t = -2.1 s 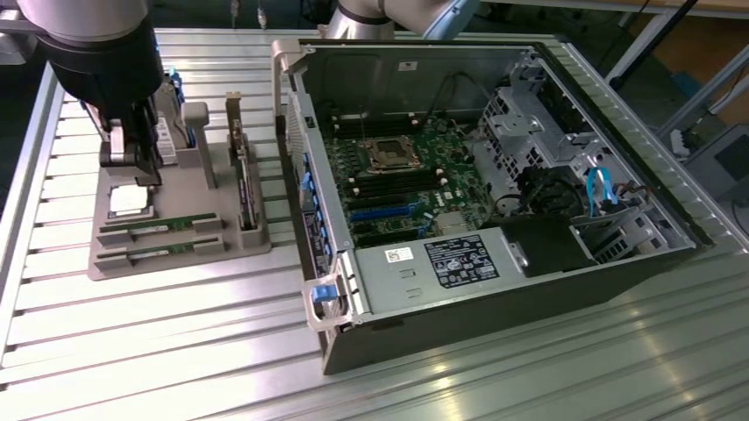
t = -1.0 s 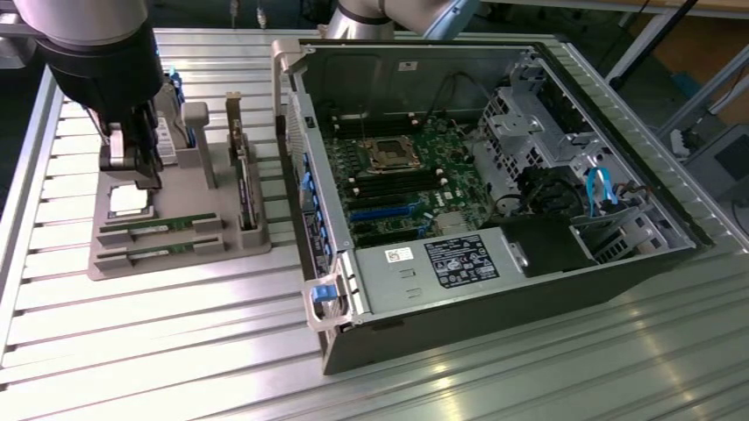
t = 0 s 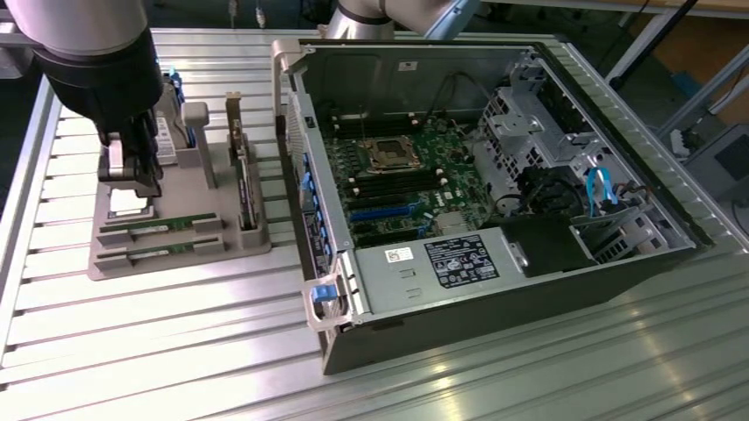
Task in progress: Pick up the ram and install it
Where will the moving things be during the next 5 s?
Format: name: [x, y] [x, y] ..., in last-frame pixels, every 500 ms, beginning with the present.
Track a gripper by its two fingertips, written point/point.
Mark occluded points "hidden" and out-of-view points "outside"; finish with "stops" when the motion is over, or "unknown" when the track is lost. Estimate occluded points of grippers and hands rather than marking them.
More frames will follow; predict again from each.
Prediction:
black robot gripper: [130, 193]/[132, 182] [131, 194]/[133, 183] [132, 196]/[134, 186] [135, 202]/[137, 192] [138, 208]/[140, 198] [140, 211]/[142, 201] [142, 214]/[144, 203] [143, 216]/[146, 206] [145, 219]/[147, 208] [147, 222]/[149, 211] [148, 225]/[150, 214]

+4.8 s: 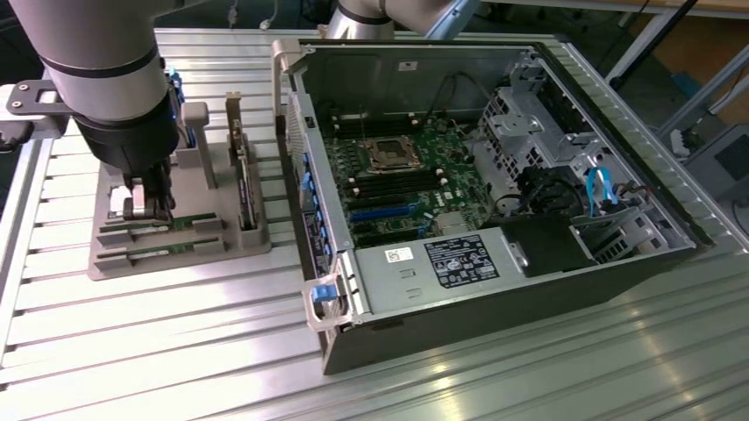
black robot gripper: [147, 223]/[150, 213] [149, 226]/[151, 215] [149, 227]/[151, 216] [148, 232]/[150, 221] [148, 237]/[150, 226] [148, 239]/[151, 228] [149, 241]/[151, 230] [150, 242]/[152, 232] [151, 245]/[153, 235] stops

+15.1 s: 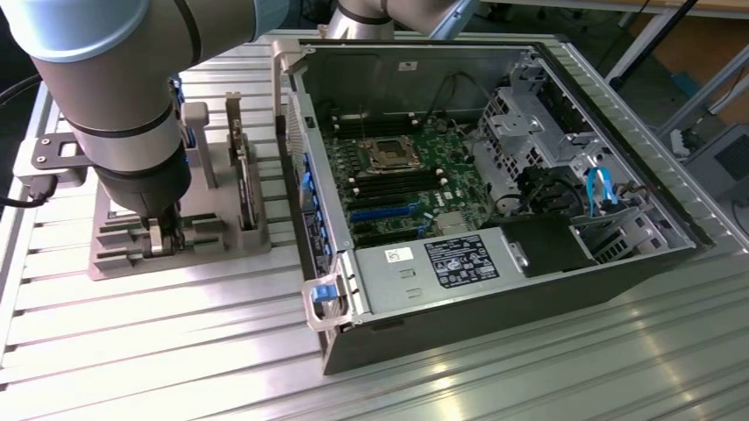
green RAM stick: [160, 250] [160, 250] [159, 249] [158, 247] [157, 244] [155, 240] [152, 235] [147, 229] [144, 225] [141, 220] [138, 215]
black robot gripper: [160, 250]/[161, 247] [160, 250]/[161, 247] [159, 249]/[161, 245] [158, 247]/[159, 243] [157, 244]/[158, 240] [155, 239]/[156, 236] [152, 234]/[153, 230] [148, 227]/[149, 224] [145, 222]/[146, 219] [142, 217]/[143, 214] [139, 213]/[140, 209]

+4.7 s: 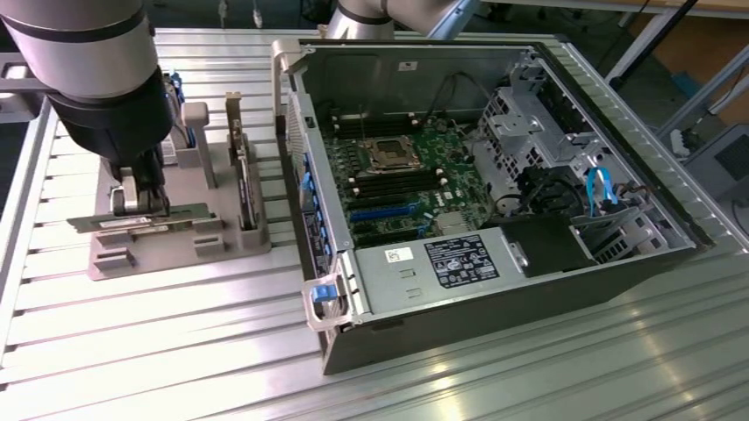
green RAM stick: [139, 218] [137, 214] [135, 210] [133, 206] [129, 201] [126, 196] [123, 192] [121, 187] [115, 179] [111, 171] [107, 164]
black robot gripper: [140, 215]/[142, 212] [138, 211]/[139, 207] [136, 206]/[137, 203] [134, 202]/[135, 198] [130, 198]/[132, 194] [127, 193]/[128, 189] [124, 188]/[125, 184] [121, 182]/[122, 178] [115, 174]/[116, 170] [111, 165]/[112, 162] [107, 158]/[108, 155]

